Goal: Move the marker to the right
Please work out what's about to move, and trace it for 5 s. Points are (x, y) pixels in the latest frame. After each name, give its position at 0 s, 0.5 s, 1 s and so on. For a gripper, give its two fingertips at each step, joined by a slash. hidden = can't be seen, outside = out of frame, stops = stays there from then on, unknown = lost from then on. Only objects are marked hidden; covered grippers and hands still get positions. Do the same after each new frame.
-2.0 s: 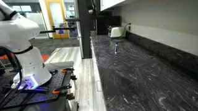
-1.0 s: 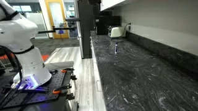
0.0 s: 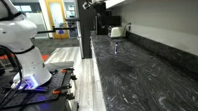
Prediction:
gripper: (104, 31)/(102, 29) (108, 36)/(104, 33) (114, 40)/(110, 38) (118, 41)/(114, 39) (118, 43)/(114, 41) (119, 44)/(116, 42) (121, 45)/(118, 43) (120, 46)/(118, 43) (118, 47)/(116, 44) (118, 47)/(116, 45) (118, 47)/(117, 46)

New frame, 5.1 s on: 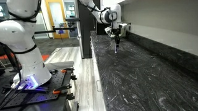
purple and white marker: (116, 47) (116, 45) (116, 43) (116, 43) (116, 43) (117, 44) (124, 47) (129, 51) (133, 59) (136, 67) (137, 71)
gripper: (118, 47)/(117, 46) (118, 46)/(117, 45) (118, 42)/(117, 42) (118, 42)/(117, 42) (118, 43)/(117, 42) (119, 43)/(118, 42) (126, 46)/(125, 45) (131, 51)/(131, 50) (138, 56)/(138, 54) (137, 67)/(138, 66) (139, 71)/(140, 69)

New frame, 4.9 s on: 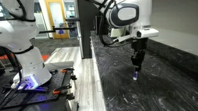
gripper: (138, 71)/(139, 69) (139, 71)/(141, 70) (140, 71)/(141, 70) (138, 72)/(142, 68) (139, 70)/(146, 63) (140, 61)/(145, 54) (128, 51)/(131, 45) (113, 47)/(113, 43) (108, 48)/(107, 44) stops

